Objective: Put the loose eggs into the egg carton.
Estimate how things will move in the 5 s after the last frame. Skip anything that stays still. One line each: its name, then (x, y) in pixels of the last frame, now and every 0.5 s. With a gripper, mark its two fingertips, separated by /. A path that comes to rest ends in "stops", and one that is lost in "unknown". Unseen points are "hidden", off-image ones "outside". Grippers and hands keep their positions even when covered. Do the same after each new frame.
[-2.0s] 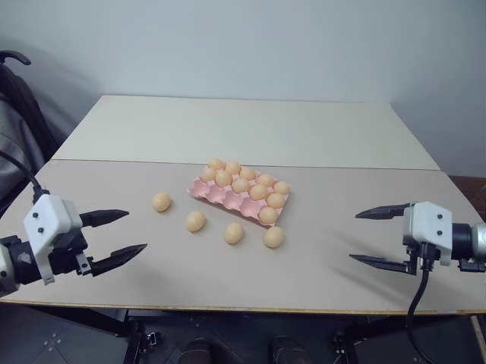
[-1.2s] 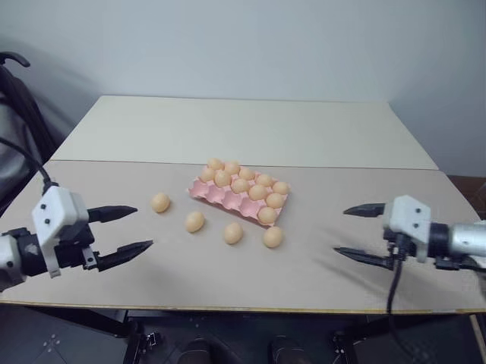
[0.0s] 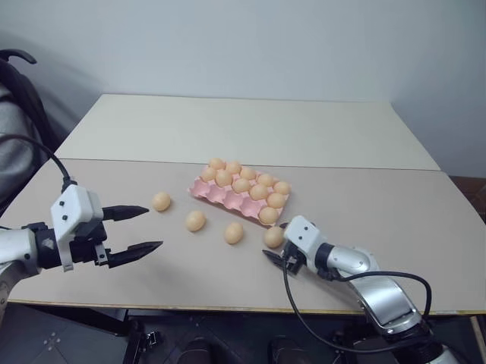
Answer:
brown egg: (274, 237) (276, 239) (258, 201) (249, 204) (246, 205) (243, 206) (243, 206) (243, 206) (244, 206) (243, 206) hidden
brown egg: (233, 233) (235, 233) (229, 234) (230, 233) (230, 232) (229, 232) (229, 232) (229, 232) (229, 232) (229, 232) (225, 202)
left gripper: (150, 210)/(163, 242) (150, 210)/(163, 242) (150, 212)/(164, 243) (144, 215)/(157, 246) (137, 219)/(150, 250) (129, 222)/(142, 253) (130, 220)/(143, 251) (126, 221)/(140, 252) (121, 225)/(135, 256) stops
right gripper: (279, 225)/(262, 250) (280, 229)/(267, 247) (265, 190)/(250, 212) (265, 198)/(251, 223) (275, 208)/(262, 237) (291, 221)/(279, 255) (291, 221)/(277, 255) (263, 219)/(246, 251) (240, 216)/(221, 242) (232, 220)/(219, 241) (230, 192)/(215, 210)

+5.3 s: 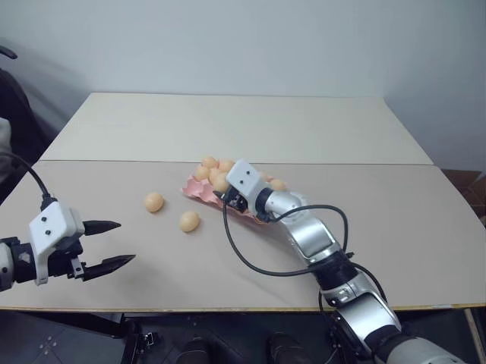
brown egg: (222, 184) (222, 195) (224, 199) (225, 199) (227, 198) stops
brown egg: (189, 221) (186, 222) (187, 222) (189, 221) (192, 221) (194, 220) (195, 220) (196, 218) (204, 193) (212, 182) (214, 190)
left gripper: (121, 225)/(136, 255) (123, 228)/(138, 258) (124, 229)/(139, 260) (125, 232)/(140, 262) (141, 220)/(157, 247) (176, 208)/(191, 231) (197, 208)/(209, 226) (197, 209)/(212, 223) (204, 184)/(220, 197) (212, 167)/(228, 183) (208, 168)/(225, 191)
right gripper: (229, 176)/(213, 191) (234, 174)/(210, 197) (275, 199)/(258, 228) (296, 215)/(284, 250) (301, 215)/(288, 251) (304, 209)/(288, 242) (308, 209)/(291, 241) (311, 213)/(293, 245) (311, 216)/(293, 248) stops

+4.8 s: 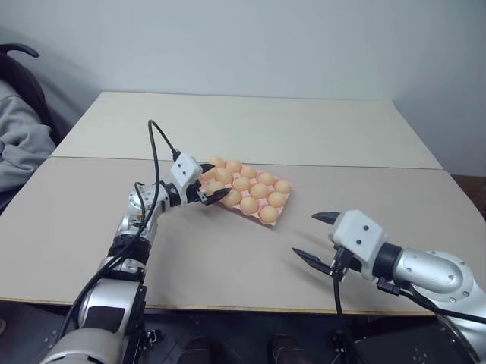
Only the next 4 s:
brown egg: hidden hidden hidden (163, 199) (162, 200) (165, 200) (180, 185) (195, 173) (199, 184)
left gripper: (216, 165)/(232, 188) (190, 172)/(209, 195) (161, 179)/(183, 201) (131, 185)/(156, 208) (153, 181)/(176, 195) (166, 190)/(181, 199) (184, 176)/(196, 184) (200, 160)/(212, 172) (196, 159)/(215, 176)

